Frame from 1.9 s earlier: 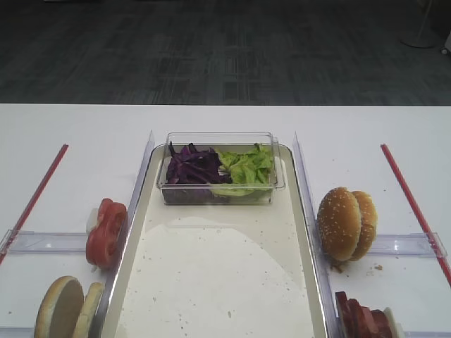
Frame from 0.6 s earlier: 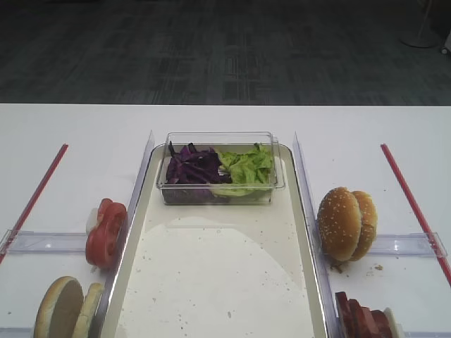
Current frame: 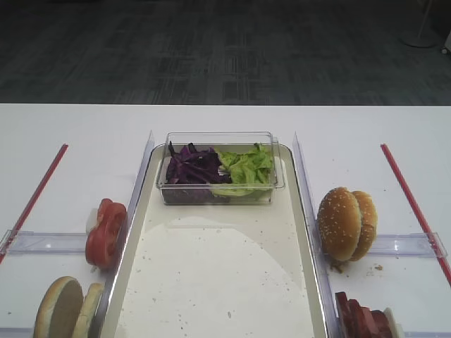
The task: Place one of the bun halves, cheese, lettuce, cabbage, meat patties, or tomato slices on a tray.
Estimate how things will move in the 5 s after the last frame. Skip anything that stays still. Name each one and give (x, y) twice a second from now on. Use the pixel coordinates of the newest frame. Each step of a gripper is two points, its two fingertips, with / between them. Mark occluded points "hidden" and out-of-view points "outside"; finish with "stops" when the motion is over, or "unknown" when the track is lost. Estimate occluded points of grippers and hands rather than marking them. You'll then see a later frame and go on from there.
robot's left gripper: outside outside outside outside (8, 307)/(63, 308) (68, 313)/(124, 313) (73, 297)/(127, 297) (87, 307)/(138, 309) (83, 305)/(132, 308) (84, 306)/(130, 309) (75, 324)/(113, 327)

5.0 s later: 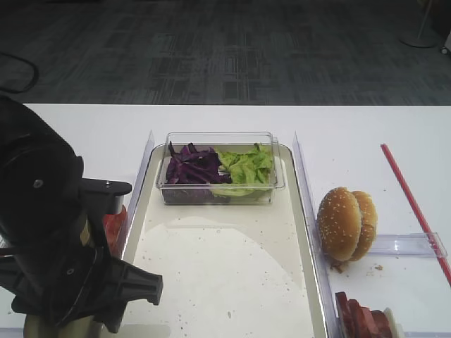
plain bun half: (82, 320) (82, 322) (84, 315) (92, 286) (96, 238) (80, 214) (130, 206) (185, 193) (214, 191) (215, 230) (216, 245)
robot's left gripper: (74, 323)/(114, 327) (85, 323)/(98, 324) (87, 323)/(91, 323) (94, 282)/(98, 282) (98, 232)/(101, 233) (78, 210)/(81, 211) (95, 211)/(98, 211) (193, 191)/(196, 191) (216, 191)/(218, 190) (218, 231)/(220, 230) (217, 252)/(219, 252)

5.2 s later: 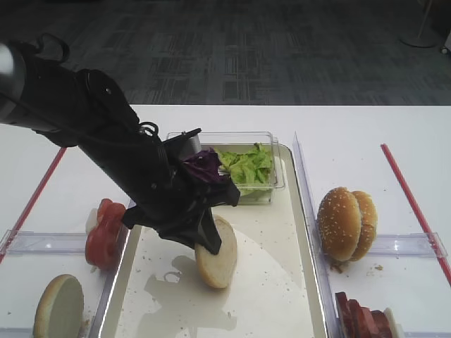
plain bun half: (216, 251) (218, 287) (221, 292) stops
robot's left gripper: (217, 254)/(220, 254) (201, 257)/(239, 250) (196, 256)/(237, 249) (199, 234)/(240, 226) (206, 185)/(252, 172) (154, 198)/(202, 194) (117, 198)/(164, 204) (38, 185)/(87, 188) outside/(9, 178) outside outside

